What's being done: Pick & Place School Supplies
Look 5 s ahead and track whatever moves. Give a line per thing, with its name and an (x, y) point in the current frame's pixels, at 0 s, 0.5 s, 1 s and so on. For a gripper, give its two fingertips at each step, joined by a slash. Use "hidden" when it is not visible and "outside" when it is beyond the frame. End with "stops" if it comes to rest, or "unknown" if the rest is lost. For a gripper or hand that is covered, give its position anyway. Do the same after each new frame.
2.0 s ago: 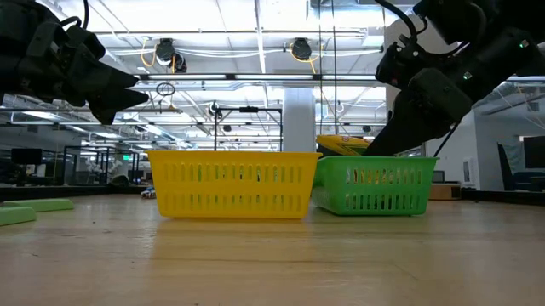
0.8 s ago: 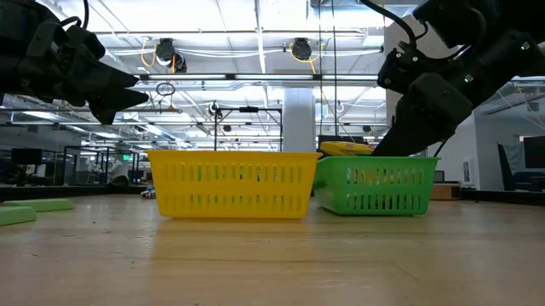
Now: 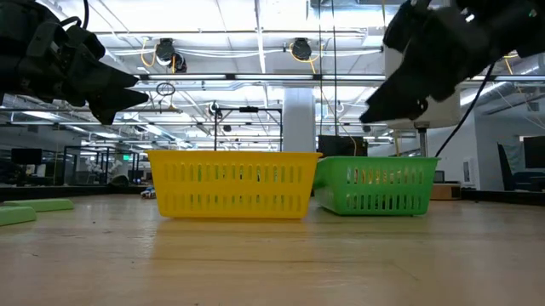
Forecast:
robot's left gripper: (149, 97)/(139, 82) (149, 97)/(139, 82) (149, 97)/(139, 82) (149, 97)/(139, 82) (149, 97)/(139, 82) (149, 97)/(139, 82) (149, 97)/(139, 82) (149, 97)/(139, 82) (149, 97)/(139, 82) (152, 88)/(144, 74) (152, 59)/(144, 43)
robot's right gripper: (360, 112)/(357, 125) outside/(394, 28) outside/(445, 7) (482, 37)/(443, 63) (476, 59)/(443, 79) (469, 74)/(439, 92) (467, 96)/(437, 110) (466, 94)/(437, 108) stops

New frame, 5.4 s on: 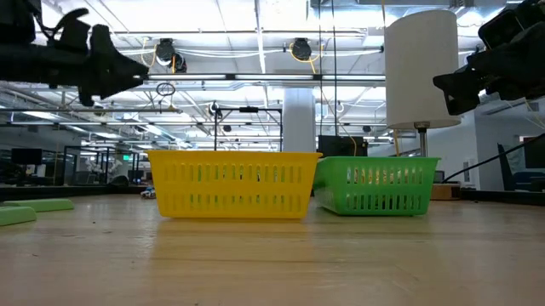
blue-handled pliers: (152, 192) (152, 192) (152, 192) (152, 192) (151, 193) (151, 193) (149, 192) (148, 190) hidden (218, 102) (240, 67)
robot's left gripper: (144, 80)/(151, 70) (144, 130)/(159, 125) (145, 169)/(172, 168) (137, 189)/(163, 191) (138, 199)/(161, 200) (146, 198)/(157, 200) (153, 197)/(159, 198) (157, 193)/(164, 193) (181, 156)/(186, 155) (221, 96)/(224, 94) (246, 46)/(247, 43)

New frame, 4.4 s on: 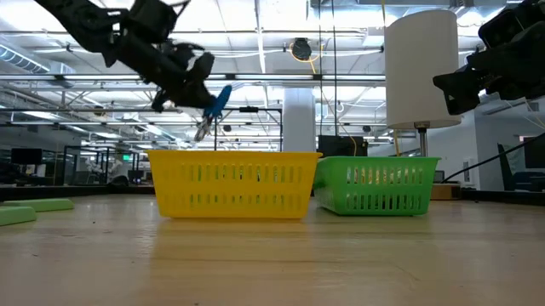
blue-handled pliers: (213, 112) (240, 61) (242, 88) (244, 115) (243, 141) (235, 150) (232, 158) (239, 151) (239, 151) hidden hidden
robot's left gripper: (215, 106)/(218, 104) (244, 51)/(245, 49) (248, 52)/(249, 49) (257, 104)/(259, 100) (255, 123)/(256, 122) (247, 139)/(248, 138) (244, 143)/(246, 141) (249, 135)/(251, 133) (247, 137)/(251, 134) (250, 126)/(257, 118) (177, 149)/(181, 146)

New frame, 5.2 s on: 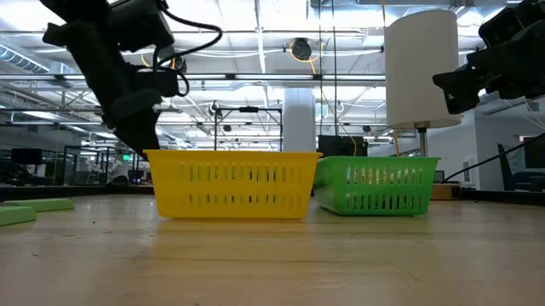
robot's left gripper: (160, 163)/(165, 163) (186, 186)/(189, 188) (204, 183)/(207, 185) (196, 176)/(198, 177) (188, 149)/(193, 151) (180, 155)/(189, 155) (169, 177)/(192, 176) (167, 198)/(190, 199) (170, 200)/(186, 201) (173, 201)/(182, 201) (175, 201)/(181, 201)

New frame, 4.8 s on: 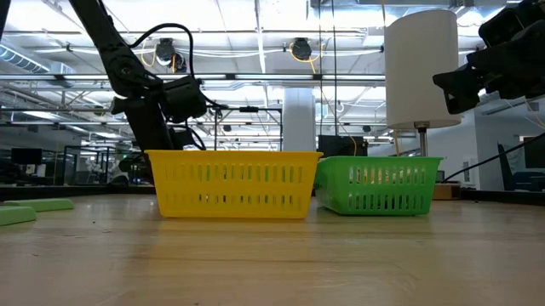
blue-handled pliers: hidden hidden hidden hidden hidden hidden hidden hidden hidden (250, 105) (260, 130)
robot's left gripper: (175, 201)/(182, 201) (174, 200)/(181, 201) (181, 185)/(187, 185) (182, 179)/(189, 178) (171, 191)/(188, 192) (171, 200)/(181, 201) (175, 197)/(178, 197) (185, 169)/(188, 169) (210, 145)/(212, 144) (241, 113)/(241, 112) (251, 138)/(251, 139)

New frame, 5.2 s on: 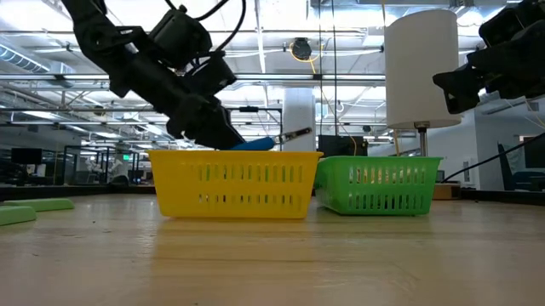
blue-handled pliers: (266, 144) (264, 152) (260, 157) (258, 159) (257, 160) hidden hidden hidden hidden hidden hidden
robot's left gripper: (254, 150)/(253, 151) (252, 158)/(251, 159) (248, 163)/(248, 164) (247, 164)/(247, 165) (246, 165)/(246, 166) (253, 156)/(253, 156) (256, 140)/(261, 141) (212, 172)/(224, 170) (201, 176)/(224, 168) (236, 188)/(255, 181) (214, 175)/(231, 177)

